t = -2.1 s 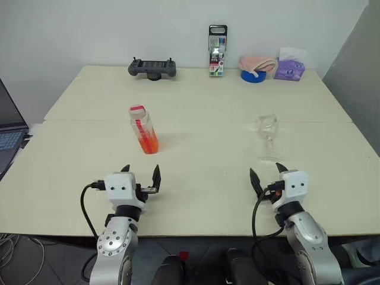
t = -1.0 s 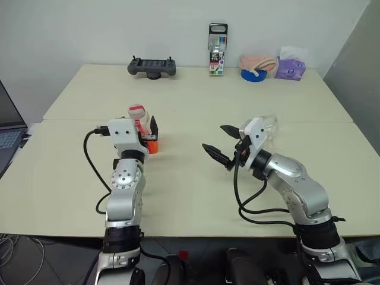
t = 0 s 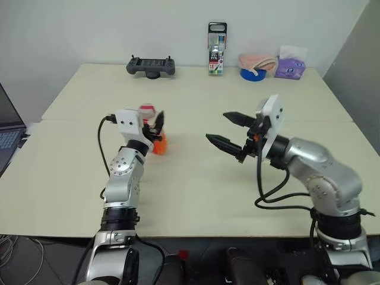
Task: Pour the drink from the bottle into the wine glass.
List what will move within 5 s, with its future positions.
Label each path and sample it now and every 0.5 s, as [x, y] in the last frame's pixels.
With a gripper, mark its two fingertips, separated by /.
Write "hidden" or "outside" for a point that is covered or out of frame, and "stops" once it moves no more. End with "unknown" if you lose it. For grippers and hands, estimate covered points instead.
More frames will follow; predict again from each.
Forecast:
clear bottle with orange drink: [154, 132] [192, 143] [206, 155] [216, 169] [210, 167] [207, 163] [205, 159] [206, 158] [212, 159] [218, 160] [215, 156]
bottle cap with red stripe: [147, 110] [190, 121] [207, 132] [220, 147] [213, 144] [210, 142] [209, 139] [210, 138] [215, 140] [220, 140] [216, 135]
left gripper: [142, 112]/[163, 110] [192, 123]/[211, 131] [213, 134]/[226, 148] [224, 147]/[240, 163] [219, 144]/[233, 158] [216, 140]/[229, 154] [213, 137]/[227, 151] [214, 136]/[228, 150] [220, 138]/[234, 153] [226, 139]/[240, 155] [223, 134]/[237, 149]
right gripper: [205, 135]/[223, 114] [200, 133]/[215, 113] [197, 139]/[210, 122] [214, 156]/[217, 138] [211, 153]/[210, 129] [204, 148]/[210, 124] [197, 145]/[211, 125] [196, 144]/[212, 128] [207, 143]/[213, 130] [220, 153]/[216, 131] [227, 157]/[219, 127]

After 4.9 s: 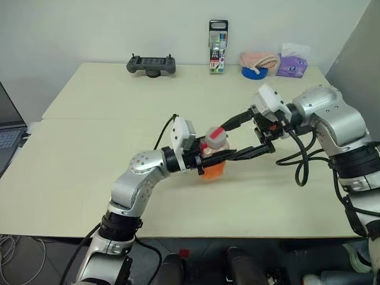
clear bottle with orange drink: [215, 157] [216, 152] [217, 152] [217, 152] [229, 164] [224, 165] [220, 161] [220, 156] [220, 155] stops
bottle cap with red stripe: [216, 136] [217, 131] [218, 131] [218, 131] [233, 144] [228, 146] [222, 140] [222, 136] stops
left gripper: [223, 135]/[237, 150] [223, 131]/[238, 145] [224, 131]/[239, 145] [224, 131]/[239, 145] [239, 143]/[252, 160] [234, 144]/[247, 161] [228, 139]/[243, 155] [228, 135]/[243, 150] [227, 134]/[242, 149] stops
right gripper: [228, 159]/[218, 129] [221, 153]/[223, 119] [202, 131]/[223, 110] [205, 135]/[222, 118] [223, 153]/[227, 135] [224, 157]/[219, 138] [229, 160]/[224, 133] [227, 159]/[227, 127] [216, 150]/[222, 120] [203, 142]/[212, 115] [206, 144]/[216, 117]

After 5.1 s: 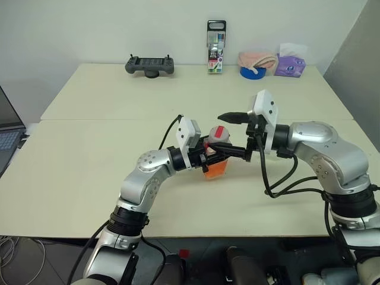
clear bottle with orange drink: [217, 154] [217, 155] [218, 154] [218, 154] [218, 154] [220, 155] [226, 161] [224, 160] [221, 155] stops
bottle cap with red stripe: [219, 135] [220, 135] [220, 134] [221, 134] [221, 134] [222, 135] [230, 141] [227, 140] [223, 135] stops
left gripper: [224, 134]/[239, 148] [225, 133]/[239, 148] [225, 133]/[240, 148] [226, 133]/[240, 147] [226, 133]/[240, 147] [228, 135]/[242, 149] [235, 141]/[249, 157] [233, 139]/[247, 155] [228, 134]/[243, 148] stops
right gripper: [208, 145]/[217, 118] [208, 147]/[217, 120] [203, 141]/[213, 115] [205, 142]/[214, 116] [206, 143]/[218, 119] [210, 145]/[223, 123] [223, 151]/[228, 133] [226, 152]/[222, 133] [227, 151]/[228, 126] [218, 150]/[226, 124] [210, 148]/[224, 122]

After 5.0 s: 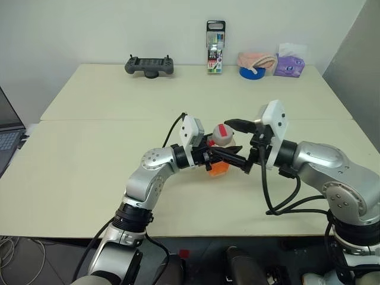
bottle cap with red stripe: [223, 133] [222, 132] [222, 132] [221, 132] [221, 133] [221, 132] [221, 133] [221, 134] [222, 134] [231, 130] [263, 121]
right gripper: [210, 148]/[224, 122] [205, 136]/[222, 112] [211, 139]/[227, 115] [213, 144]/[229, 119] [209, 143]/[225, 118] [204, 136]/[221, 112] [205, 138]/[221, 114] [206, 147]/[219, 122] [208, 142]/[220, 123] [220, 133]/[228, 119] [251, 120]/[263, 112]

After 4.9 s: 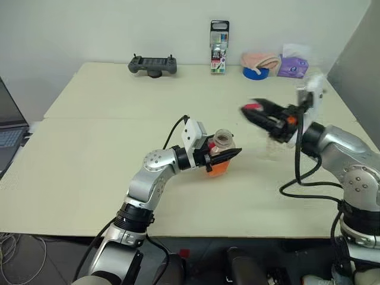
clear bottle with orange drink: [220, 153] [220, 148] [211, 143] [168, 133] [125, 122] [125, 124] [125, 124] [126, 124] [117, 127] [117, 127] [113, 129]
bottle cap with red stripe: [252, 109] [305, 171] [312, 170] [314, 172] [316, 173] hidden hidden [311, 170] [305, 167] [305, 167] [302, 167]
clear wine glass: [271, 136] [265, 135] [265, 135] [267, 134] [269, 133] [267, 134] [266, 134] [265, 135] [259, 134] [260, 133] [246, 72]
left gripper: [228, 134]/[242, 149] [232, 129]/[242, 144] [221, 123]/[232, 136] [168, 114]/[183, 119] [115, 105]/[134, 102] [108, 113]/[137, 112] [133, 133]/[156, 140] [164, 159]/[180, 176] [192, 160]/[207, 180] [189, 157]/[205, 177] [173, 151]/[190, 166]
right gripper: [240, 109]/[251, 99] [293, 167]/[309, 164] [294, 154]/[322, 151] [236, 147]/[258, 135] [178, 140]/[194, 118] [182, 141]/[199, 120] [216, 130]/[228, 115] [257, 116]/[265, 109] [254, 137]/[266, 127] [261, 137]/[266, 131] [248, 96]/[252, 91]

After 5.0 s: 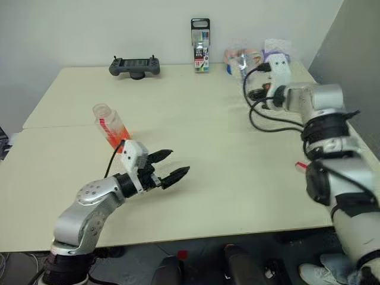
clear bottle with orange drink: [113, 129] [119, 126] [119, 126] [123, 125] [122, 127] [121, 127] [121, 126] [123, 125] stops
bottle cap with red stripe: [302, 167] [306, 169] [306, 169] [308, 170] [304, 170] [303, 169] hidden [309, 171] stops
clear wine glass: [246, 72] [199, 87] [192, 115] [216, 126] [213, 128] [214, 128] [217, 127] stops
left gripper: [173, 151]/[190, 166] [151, 147]/[169, 159] [150, 143]/[169, 154] [150, 145]/[169, 157] [150, 144]/[169, 155] [150, 144]/[168, 155] [127, 142]/[150, 149] [101, 132]/[128, 134] [107, 112]/[134, 114] [109, 108]/[134, 109] [112, 109]/[133, 108]
right gripper: [248, 96]/[252, 91] [202, 110]/[207, 106] [194, 132]/[200, 128] [211, 138]/[218, 135] [210, 140]/[216, 137] [207, 151]/[220, 142] [226, 159]/[240, 142] [248, 129]/[256, 100] [246, 133]/[254, 103] [247, 135]/[255, 106] [247, 135]/[255, 107]

